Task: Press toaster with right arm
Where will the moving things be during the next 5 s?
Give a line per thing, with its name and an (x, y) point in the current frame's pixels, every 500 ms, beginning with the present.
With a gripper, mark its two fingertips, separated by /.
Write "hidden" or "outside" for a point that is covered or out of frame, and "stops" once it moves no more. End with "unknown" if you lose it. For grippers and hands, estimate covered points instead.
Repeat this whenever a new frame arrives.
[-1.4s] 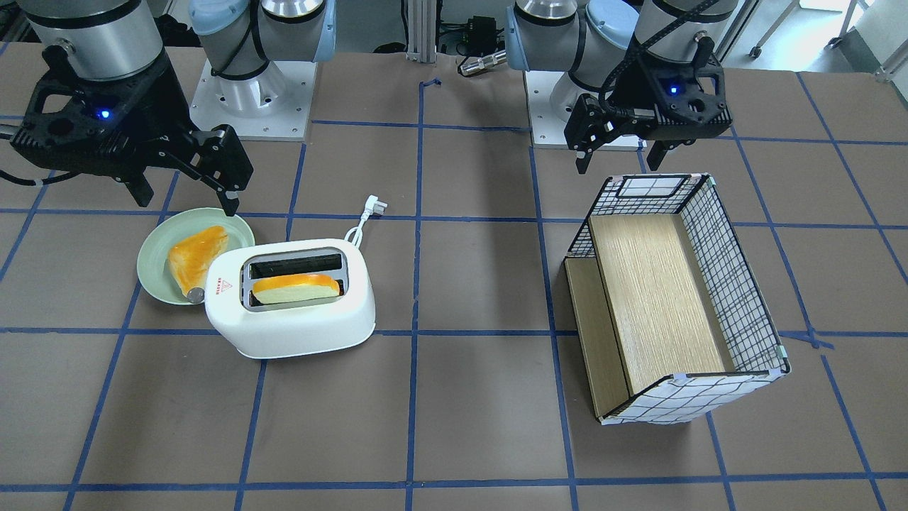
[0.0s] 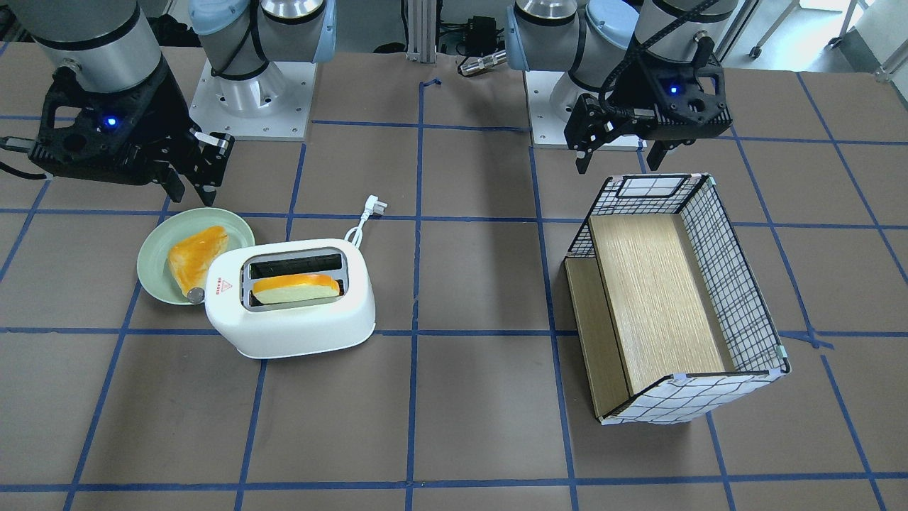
robot's right gripper: (208, 200)/(180, 197) (159, 217)/(158, 217) (149, 257)/(149, 257) (175, 282)/(175, 282) (186, 294)/(186, 294) (189, 299)/(189, 299) (192, 303)/(192, 303) (193, 305)/(193, 305) stops

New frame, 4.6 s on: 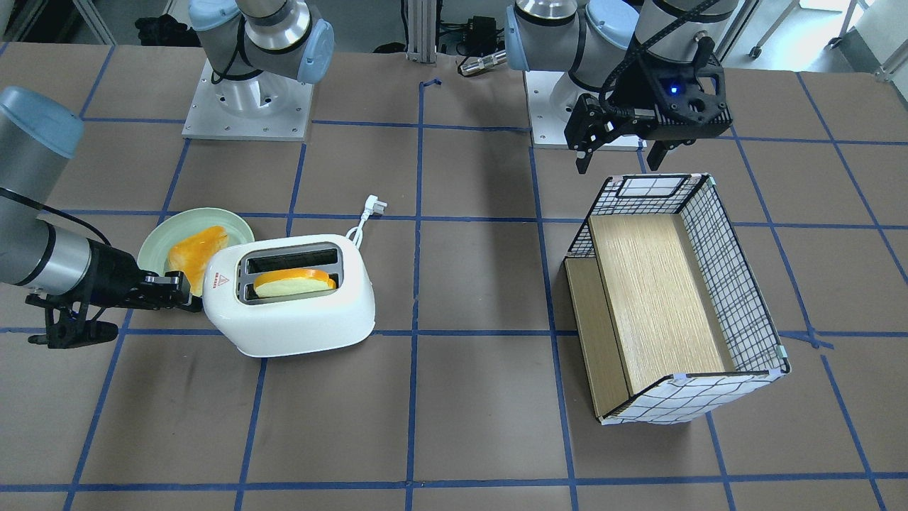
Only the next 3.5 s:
robot's right gripper: (199, 305)/(199, 306) (199, 306)/(199, 306) (186, 303)/(186, 303) (158, 292)/(157, 292) (106, 244)/(106, 244) (131, 201)/(94, 203) (228, 188)/(156, 183) (256, 197)/(185, 192)

